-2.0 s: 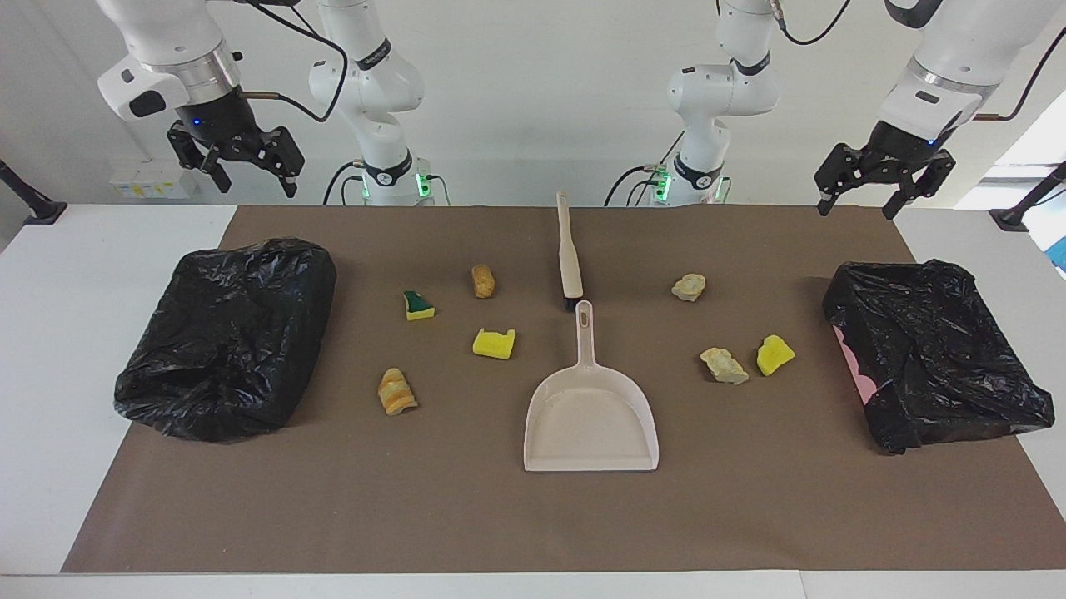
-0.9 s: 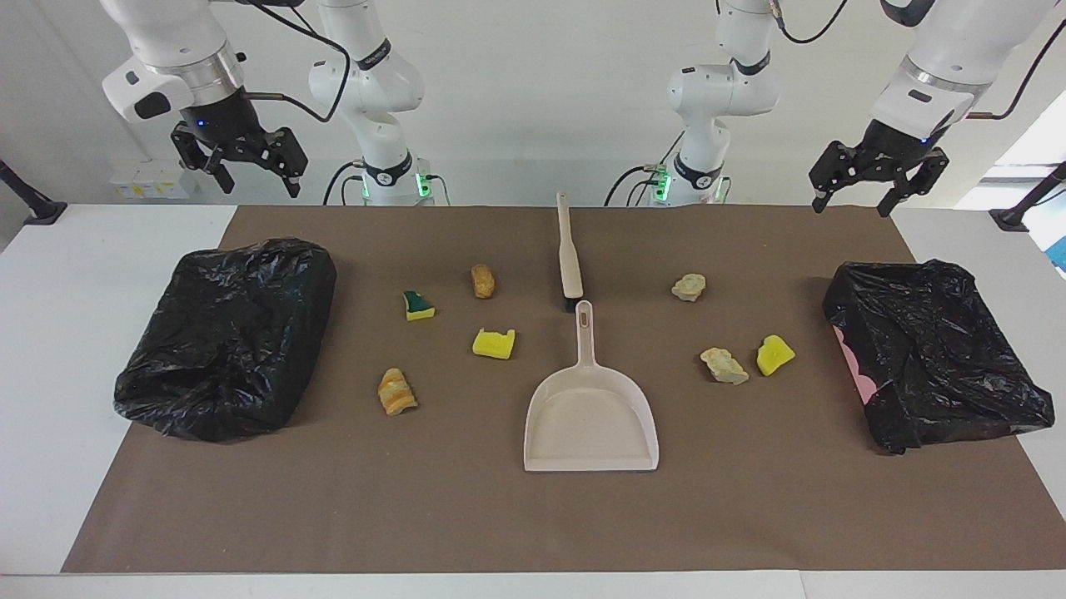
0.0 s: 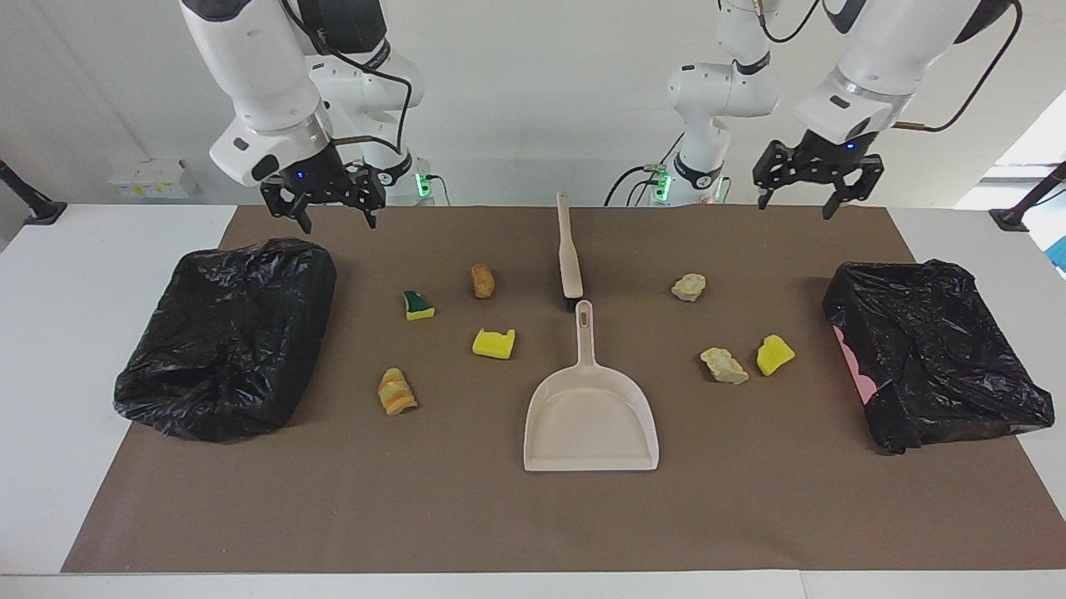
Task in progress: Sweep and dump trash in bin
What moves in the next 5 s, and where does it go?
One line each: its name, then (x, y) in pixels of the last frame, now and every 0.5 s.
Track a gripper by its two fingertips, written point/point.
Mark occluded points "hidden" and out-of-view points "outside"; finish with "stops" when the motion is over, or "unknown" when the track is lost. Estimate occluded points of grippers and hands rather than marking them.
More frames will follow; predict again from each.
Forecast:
beige dustpan: (590, 408) (590, 408) (590, 408) (590, 408) (584, 408) (567, 408) (547, 408) (533, 400) (567, 357) (562, 325) (559, 320)
beige hand brush: (568, 255) (568, 255) (568, 255) (568, 255) hidden hidden hidden (673, 251) (692, 239) (686, 250) (691, 281)
small pale bread piece: (690, 286) (690, 286) (690, 286) (690, 286) (690, 286) (690, 286) (690, 286) (690, 286) (690, 286) (691, 288) (697, 317)
robot's left gripper: (765, 206)/(824, 215) (650, 201)/(700, 208) (582, 198)/(627, 206) (548, 202)/(587, 210) (544, 213)/(580, 220) (556, 220)/(568, 222) (577, 219)/(589, 220) (643, 203)/(655, 200) (648, 203)/(657, 195) (637, 222)/(644, 214) (645, 260)/(651, 251)
robot's right gripper: (312, 229)/(372, 225) (381, 277)/(437, 273) (469, 303)/(520, 303) (537, 327)/(585, 329) (561, 335)/(604, 337) (569, 341)/(585, 342) (539, 336)/(556, 337) (499, 323)/(517, 320) (512, 303)/(525, 294) (498, 297)/(504, 284) (497, 303)/(501, 289)

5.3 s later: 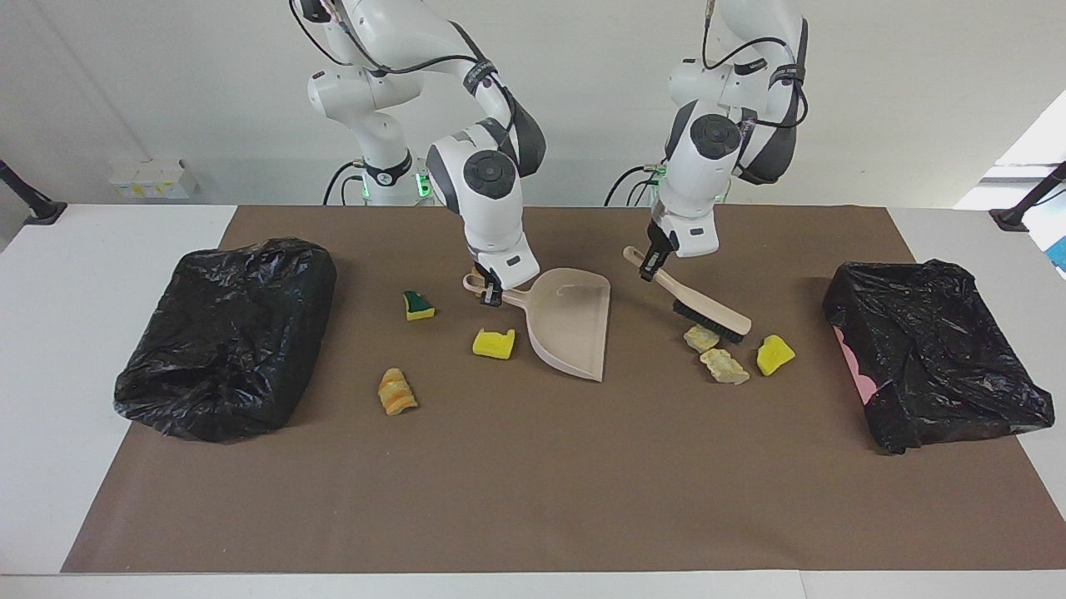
beige hand brush: (695, 299) (720, 306) (809, 332) (806, 336) (749, 342) (679, 335) (614, 314) (608, 294) (670, 290) (722, 300) (716, 299)
small pale bread piece: (701, 336) (698, 333) (698, 333) (698, 333) (692, 329) (690, 328) (693, 331) (693, 331) (693, 331) (693, 331) (677, 330)
large pale bread piece: (723, 366) (723, 366) (723, 366) (723, 366) (693, 366) (647, 363) (592, 356) (566, 349) (569, 345) (571, 341) (574, 337)
yellow sponge wedge: (775, 354) (775, 354) (775, 354) (775, 354) (725, 351) (658, 343) (585, 332) (552, 330) (554, 329) (555, 324) (558, 320)
robot's left gripper: (646, 279)/(652, 270) (674, 273)/(683, 265) (779, 290)/(791, 285) (775, 294)/(788, 291) (729, 301)/(742, 299) (668, 296)/(680, 296) (600, 271)/(612, 273) (592, 253)/(604, 255) (650, 247)/(663, 246) (699, 260)/(710, 257) (697, 259)/(709, 256)

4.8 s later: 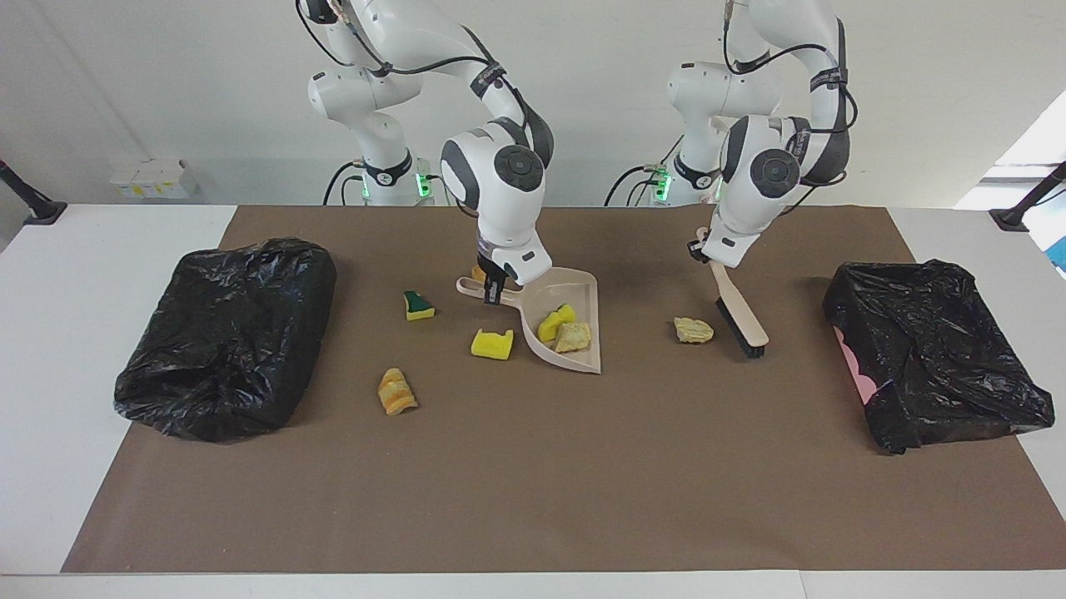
beige dustpan: (551, 316) (555, 313) (556, 315) (549, 320) (519, 327) (477, 325) (378, 319) (282, 300) (198, 288) (143, 282) (129, 274)
beige hand brush: (736, 301) (682, 295) (633, 282) (608, 271) (613, 257) (594, 229) stops
small pale bread piece: (693, 331) (651, 328) (603, 319) (563, 314) (536, 318) (497, 315) (401, 312) (306, 293) (228, 283) (210, 294) (237, 318)
large pale bread piece: (573, 338) (577, 335) (566, 334) (548, 337) (518, 344) (475, 344) (375, 342) (273, 320) (192, 307) (192, 321) (226, 351)
yellow sponge wedge: (556, 321) (560, 319) (552, 313) (535, 313) (503, 321) (458, 321) (360, 318) (258, 298) (179, 283) (152, 287) (193, 300)
robot's left gripper: (704, 261)/(715, 258) (674, 256)/(686, 256) (613, 240)/(624, 243) (604, 231)/(616, 233) (604, 223)/(615, 222) (580, 192)/(592, 191) (572, 187)/(583, 187) (575, 192)/(586, 191) (559, 196)/(596, 196) (599, 212)/(644, 219) (670, 227)/(725, 235)
robot's right gripper: (490, 305)/(492, 291) (495, 302)/(498, 289) (496, 302)/(499, 289) (487, 308)/(491, 295) (457, 315)/(460, 300) (406, 318)/(409, 303) (297, 323)/(301, 307) (186, 297)/(192, 281) (92, 268)/(101, 252) (38, 243)/(49, 227) (27, 228)/(39, 211)

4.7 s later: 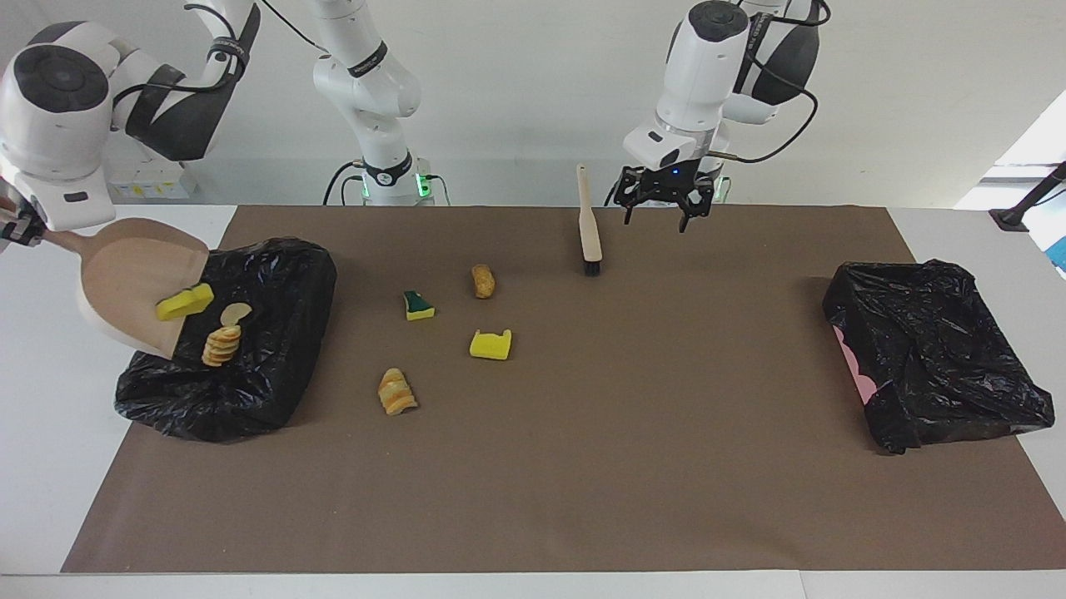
beige dustpan: (133, 281) (126, 268) (209, 291) (310, 331) (411, 370) (488, 392) (558, 399) (587, 408) stops
robot's left gripper: (629, 222)/(679, 229) (718, 211)/(778, 219) (803, 189)/(866, 197) (819, 194)/(881, 202) (819, 191)/(881, 199) (819, 191)/(882, 199) (819, 190)/(882, 199) (819, 190)/(882, 199) (819, 190)/(882, 199) (816, 190)/(878, 199) (786, 201)/(849, 211)
robot's right gripper: (32, 239)/(43, 222) (19, 214)/(32, 198) (112, 247)/(124, 232) (250, 278)/(264, 265) (357, 304)/(373, 294) (455, 317)/(472, 312) (540, 324)/(557, 323) (571, 342)/(597, 341) (558, 328)/(606, 326) (558, 270)/(605, 270) (574, 222)/(616, 223)

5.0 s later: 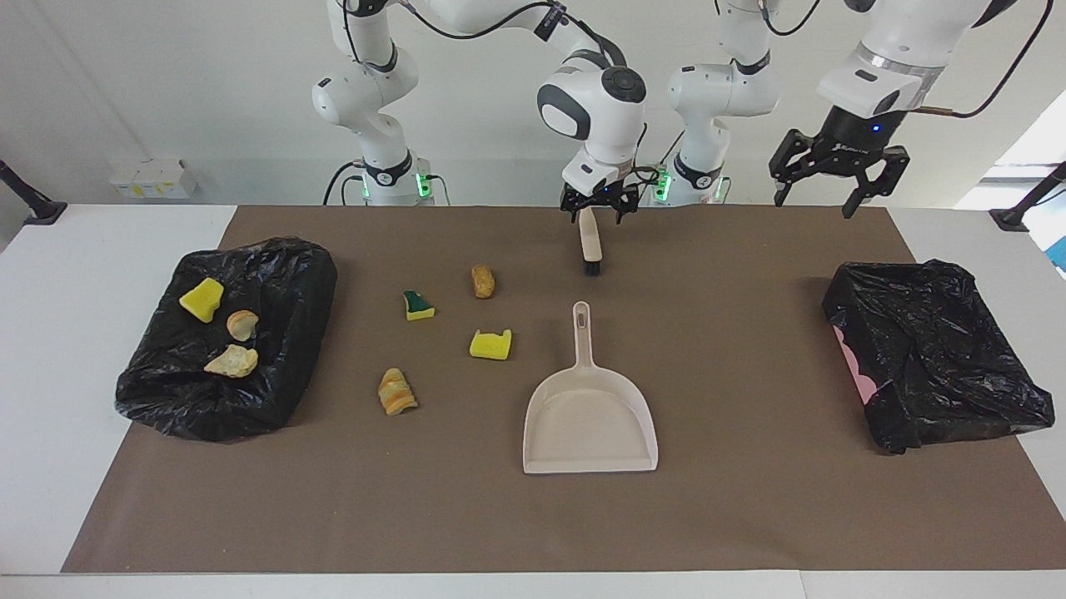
beige dustpan: (590, 409) (590, 409) (590, 409) (590, 409) (587, 410) (578, 409) (595, 393) (609, 375) (610, 348) (603, 335) (606, 329)
beige hand brush: (588, 225) (588, 225) (586, 226) (583, 228) (547, 243) (486, 268) (407, 311) (352, 352) (388, 379) (456, 360) (520, 335)
notched yellow sponge piece: (490, 344) (490, 344) (490, 344) (490, 344) (490, 344) (490, 344) (490, 344) (490, 344) (490, 344) (498, 340) (544, 315)
striped croissant piece: (396, 391) (396, 391) (396, 391) (396, 391) (396, 391) (396, 391) (396, 391) (398, 391) (412, 389) (479, 371) (543, 349)
robot's left gripper: (779, 206)/(842, 216) (685, 259)/(745, 271) (590, 315)/(643, 326) (561, 337)/(608, 344) (561, 340)/(603, 345) (574, 345)/(590, 347) (614, 332)/(630, 337) (658, 316)/(670, 327) (669, 306)/(676, 319) stops
robot's right gripper: (575, 219)/(616, 220) (569, 197)/(604, 197) (576, 196)/(594, 197) (580, 198)/(590, 198) (556, 212)/(566, 215) (503, 225)/(514, 230) (416, 256)/(428, 259) (337, 312)/(351, 313) (372, 337)/(385, 335) (434, 321)/(446, 318) (502, 296)/(513, 293)

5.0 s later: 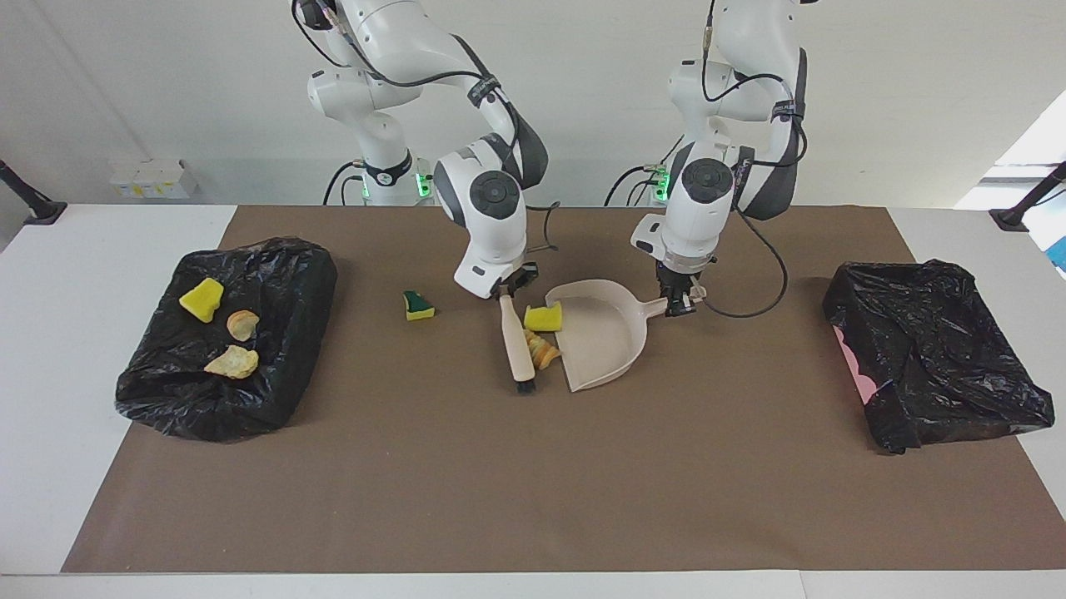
beige dustpan: (606, 329) (608, 328) (606, 323) (607, 315) (607, 309) (606, 305) (606, 304) (606, 304) (606, 306) (613, 310) (615, 312)
beige hand brush: (516, 336) (565, 321) (512, 313) (433, 285) (394, 266) (419, 261) (475, 264) (544, 274) (575, 269) (543, 263) (526, 276)
notched yellow sponge piece: (543, 316) (560, 301) (563, 296) (566, 288) (566, 282) (565, 279) (566, 278) (586, 276) (595, 274) stops
green and yellow sponge piece: (418, 306) (418, 306) (418, 306) (418, 306) (418, 306) (436, 306) (480, 312) (548, 333) (584, 331) (545, 338) (540, 350)
brown bread nugget: hidden (483, 281) (483, 281) (483, 281) (483, 281) (483, 281) (501, 285) (562, 297) (593, 305) (591, 311) (595, 314)
striped croissant piece: (540, 349) (584, 341) (578, 336) (579, 328) (579, 321) (578, 317) (578, 316) (598, 318) (614, 317) (621, 319) (625, 322)
robot's right gripper: (497, 298)/(508, 295) (551, 280)/(563, 277) (506, 270)/(518, 268) (433, 234)/(445, 237) (399, 224)/(409, 227) (429, 223)/(439, 226) (483, 225)/(493, 227) (545, 250)/(556, 252) (577, 228)/(589, 226) (532, 220)/(544, 219) (529, 224)/(541, 222)

